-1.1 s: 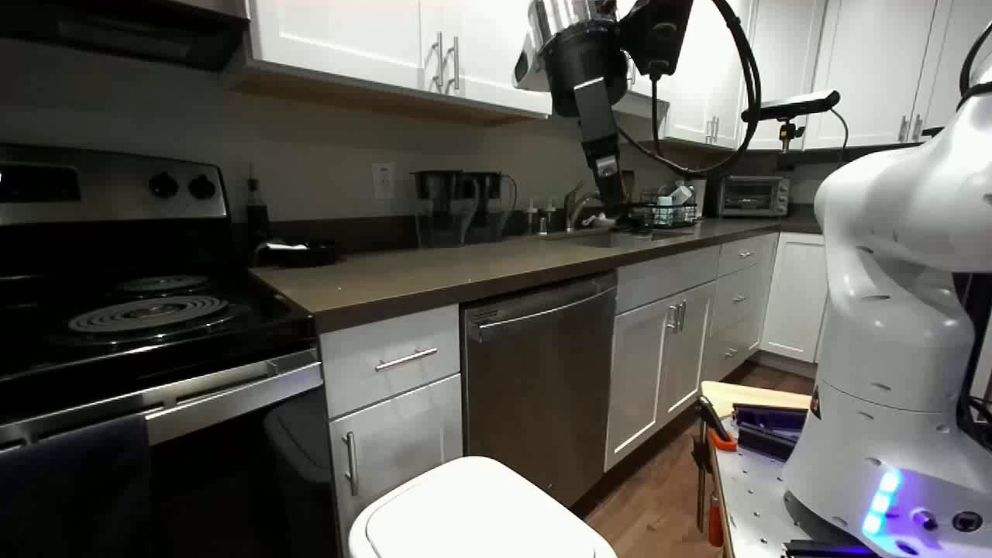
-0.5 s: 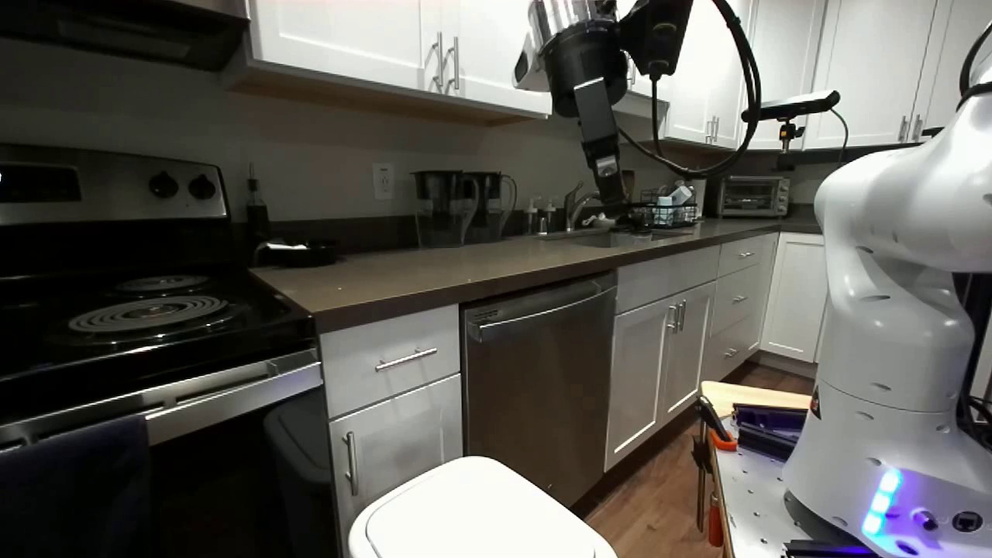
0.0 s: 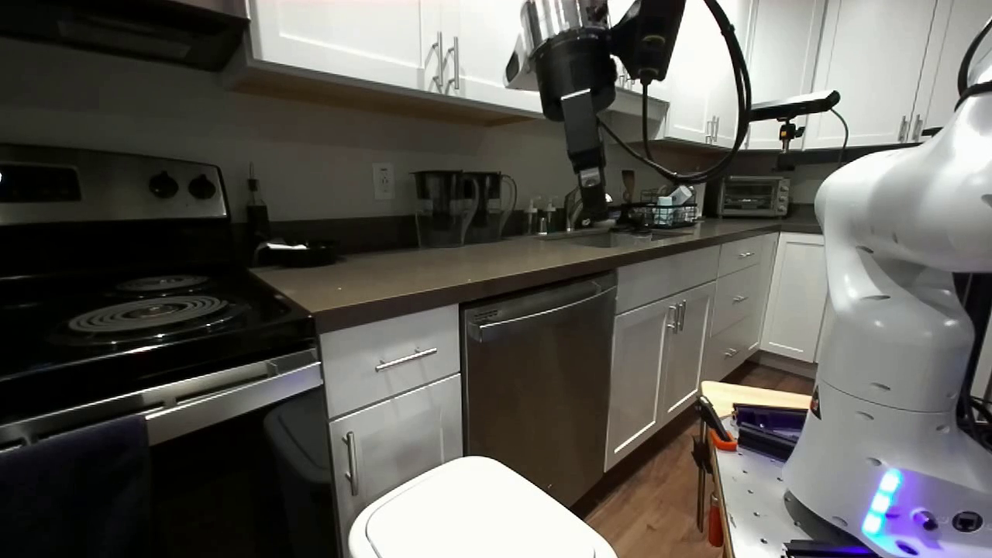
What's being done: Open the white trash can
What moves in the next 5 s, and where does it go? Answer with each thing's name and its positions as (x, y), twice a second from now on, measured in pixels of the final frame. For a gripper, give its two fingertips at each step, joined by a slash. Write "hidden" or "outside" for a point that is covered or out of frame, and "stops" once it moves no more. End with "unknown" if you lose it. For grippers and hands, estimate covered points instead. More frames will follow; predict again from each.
gripper: (599, 221)/(595, 216) (544, 240)/(530, 247) (489, 300)/(472, 316) (466, 366)/(449, 389) (466, 413)/(450, 439) (471, 483)/(459, 501) (488, 524)/(475, 546) (500, 534)/(495, 541) (526, 549)/(524, 552) outside outside

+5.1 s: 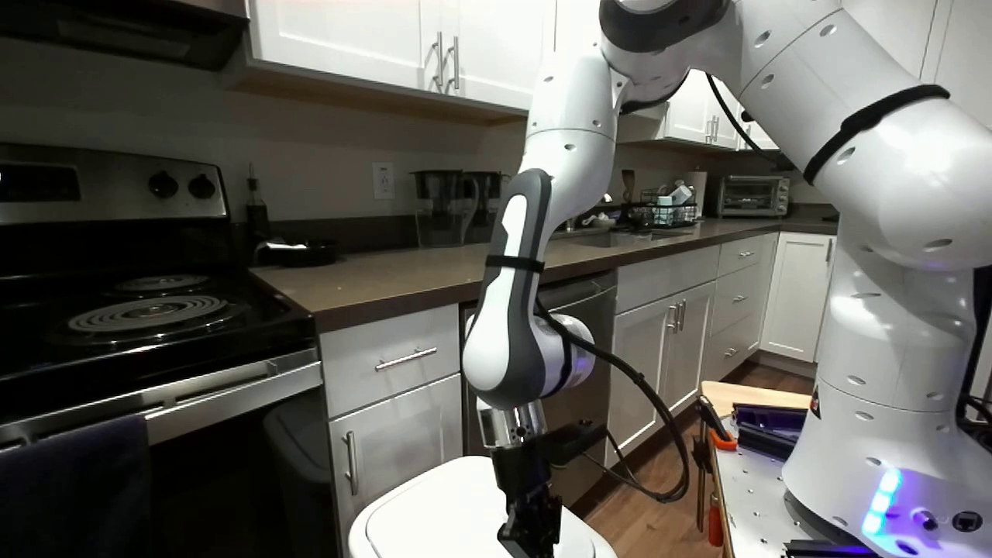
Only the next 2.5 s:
white trash can lid: (479, 521) (479, 521) (479, 522) (475, 504) (470, 485) (467, 468)

